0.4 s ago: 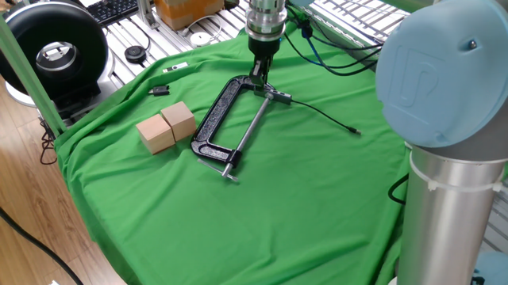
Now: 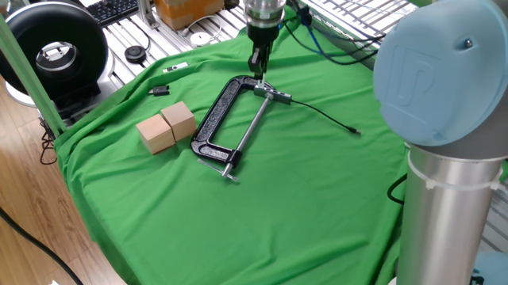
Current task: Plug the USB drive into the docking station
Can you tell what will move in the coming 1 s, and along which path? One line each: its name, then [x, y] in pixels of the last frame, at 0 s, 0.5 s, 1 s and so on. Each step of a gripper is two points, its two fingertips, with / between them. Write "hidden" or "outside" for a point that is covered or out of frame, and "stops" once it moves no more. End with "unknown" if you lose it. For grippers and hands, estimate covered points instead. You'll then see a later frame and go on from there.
gripper: [258, 81]/[262, 73] [256, 67]/[261, 60] [260, 51]/[260, 51]

